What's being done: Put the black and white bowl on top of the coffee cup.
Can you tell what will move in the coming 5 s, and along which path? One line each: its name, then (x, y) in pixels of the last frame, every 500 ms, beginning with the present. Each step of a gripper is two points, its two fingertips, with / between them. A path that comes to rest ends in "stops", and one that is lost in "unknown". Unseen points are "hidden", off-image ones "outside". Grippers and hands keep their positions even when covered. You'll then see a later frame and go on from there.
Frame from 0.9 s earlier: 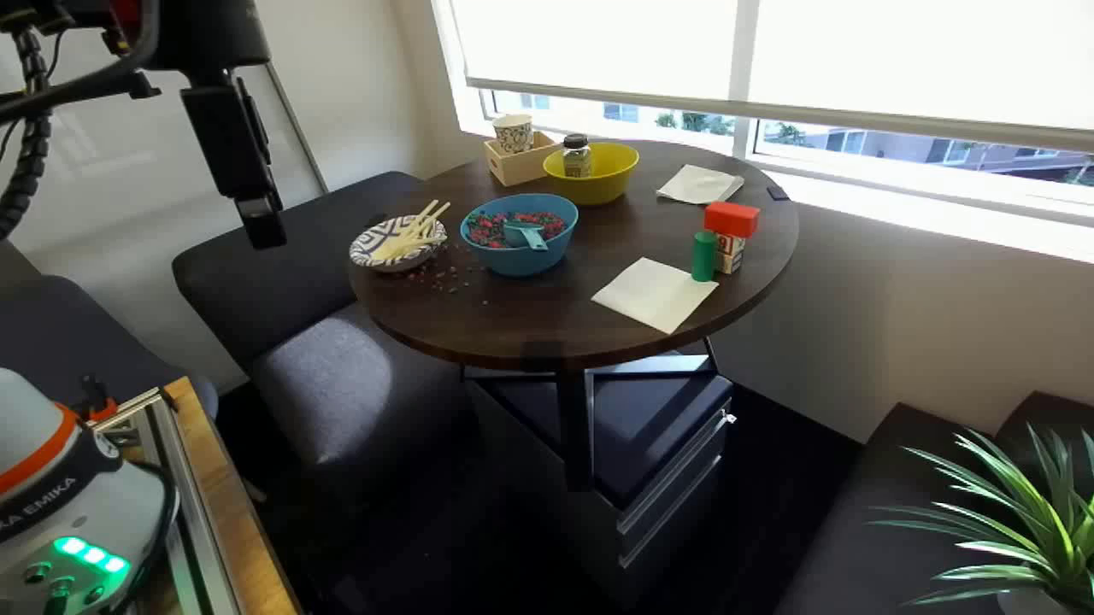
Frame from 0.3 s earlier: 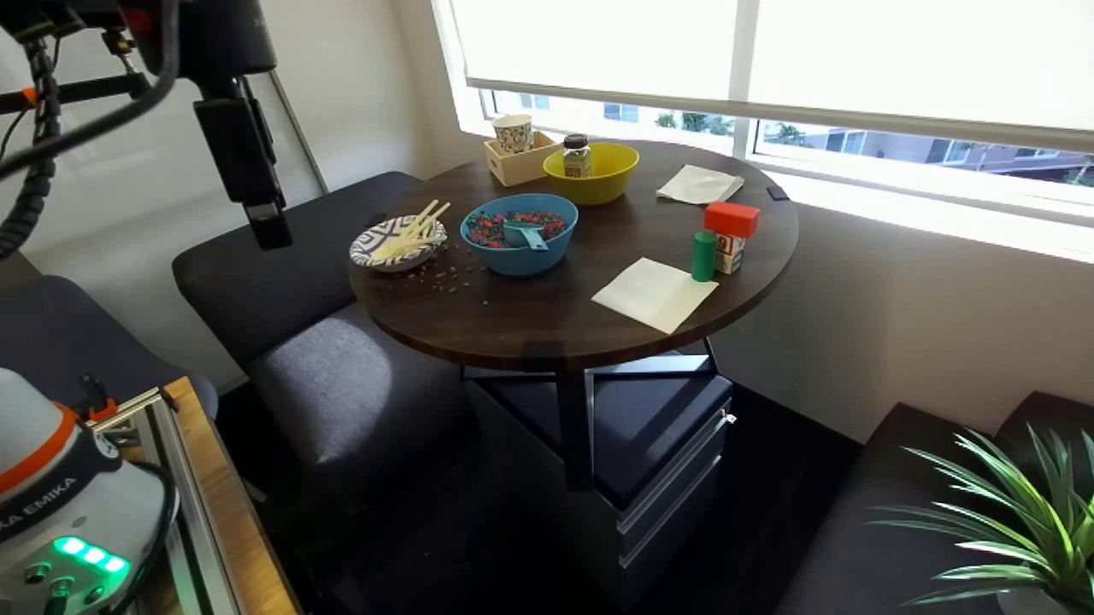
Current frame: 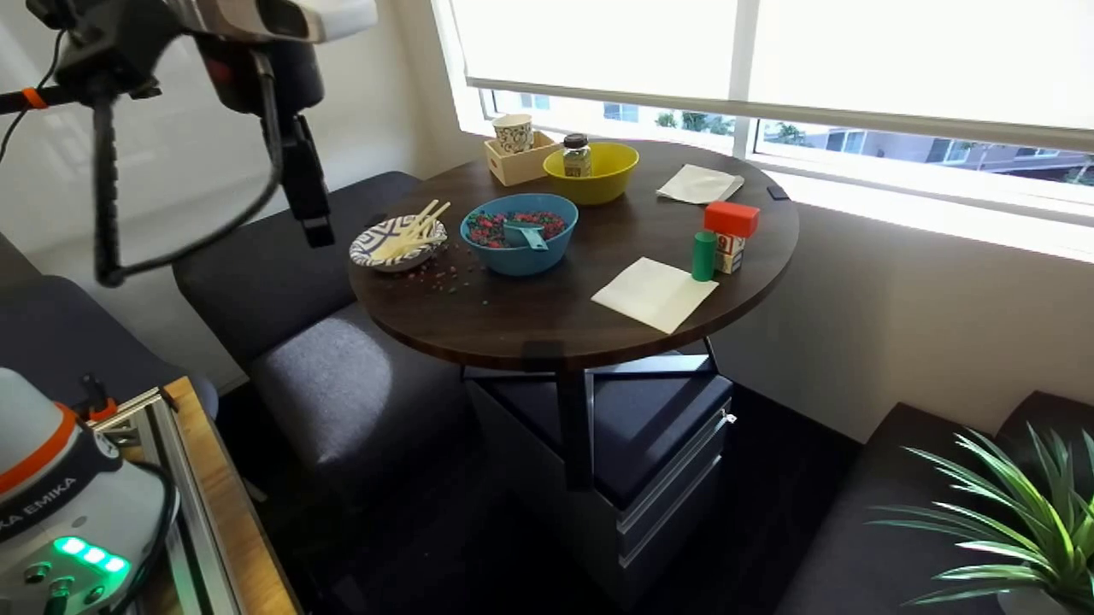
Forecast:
black and white patterned bowl: (398, 244) (398, 244) (398, 244) (398, 244) (398, 244) (398, 244) (398, 244) (398, 244) (392, 237) (361, 193) (383, 139)
gripper: (321, 245)/(307, 201) (379, 231)/(363, 180) (380, 241)/(365, 190) (402, 253)/(397, 198) (405, 260)/(394, 227) (412, 278)/(395, 240) (410, 270)/(401, 254) (411, 267)/(403, 254) (403, 256)/(402, 254) (370, 209)/(370, 207) (393, 148)/(393, 146)

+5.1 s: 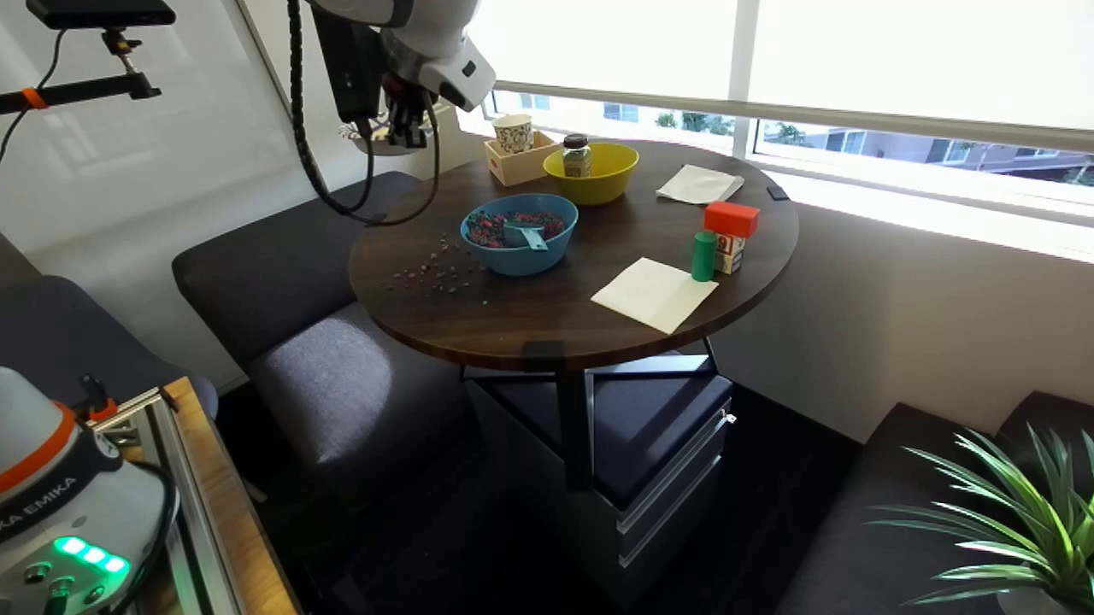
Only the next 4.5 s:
black and white patterned bowl: (386, 132) (440, 107) (479, 77) (494, 77) (502, 83) (506, 93) (509, 103) stops
gripper: (394, 146)/(393, 143) (441, 119)/(440, 117) (472, 86)/(472, 84) (489, 82)/(489, 81) (503, 100)/(503, 98) (508, 108)/(507, 106) (506, 109)/(506, 107) (506, 115)/(506, 112) (504, 131)/(502, 105) (490, 133)/(486, 91)

